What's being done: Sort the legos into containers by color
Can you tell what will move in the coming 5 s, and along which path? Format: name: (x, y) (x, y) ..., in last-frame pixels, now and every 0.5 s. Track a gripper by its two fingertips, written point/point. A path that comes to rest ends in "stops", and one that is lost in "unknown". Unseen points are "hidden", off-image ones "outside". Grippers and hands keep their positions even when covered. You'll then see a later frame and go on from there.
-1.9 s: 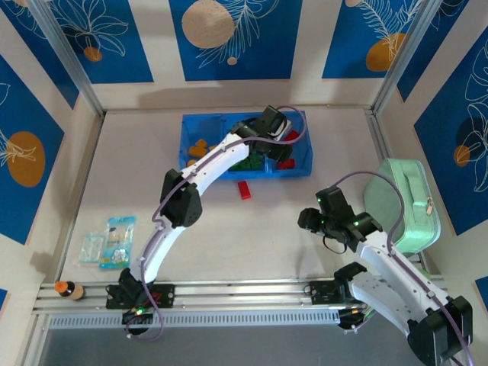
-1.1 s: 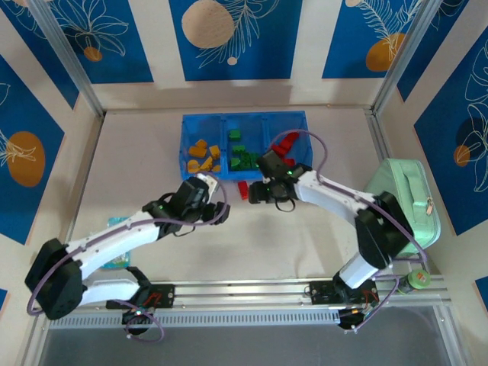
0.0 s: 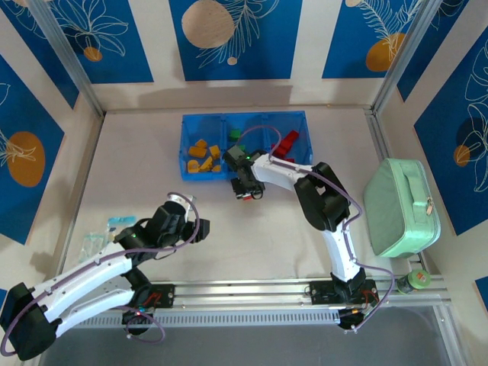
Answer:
red lego brick: (246, 191) (264, 181) (282, 171) (300, 161) stops
robot's left gripper: (188, 219)/(206, 223) (188, 219)/(206, 223) (186, 218)/(203, 221) (171, 211)/(194, 215) (157, 198)/(184, 201) (136, 188)/(168, 189) (135, 194)/(165, 195) (131, 201)/(160, 202) (121, 204)/(151, 199) (118, 202)/(147, 195) (116, 198)/(145, 190)
robot's right gripper: (244, 195)/(251, 193) (257, 169)/(265, 168) (287, 153)/(295, 153) (279, 149)/(299, 150) (289, 154)/(311, 155) (298, 179)/(325, 178) (310, 195)/(338, 196) (317, 203)/(345, 205) (324, 199)/(352, 204) (326, 190)/(354, 196) (326, 182)/(353, 188)

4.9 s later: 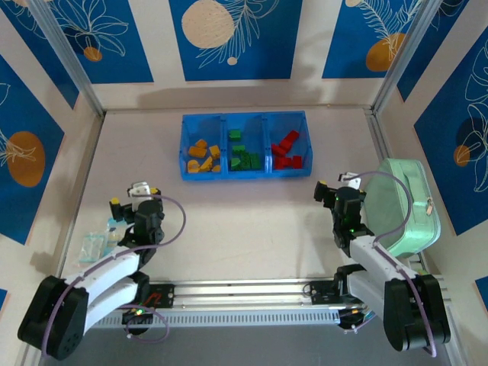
robot's left gripper: (116, 199)/(145, 191) (113, 196)/(141, 186) (116, 192)/(143, 181) (115, 193)/(142, 182) (129, 185)/(157, 180) (142, 179)/(170, 179) (143, 176)/(171, 177) (140, 168)/(168, 169) (136, 176)/(163, 175) stops
robot's right gripper: (326, 183)/(353, 189) (326, 178)/(353, 183) (326, 173)/(354, 178) (332, 175)/(359, 183) (312, 173)/(339, 174) (309, 175)/(335, 174) (315, 166)/(341, 167) (310, 168)/(336, 168) (310, 169)/(336, 169) stops

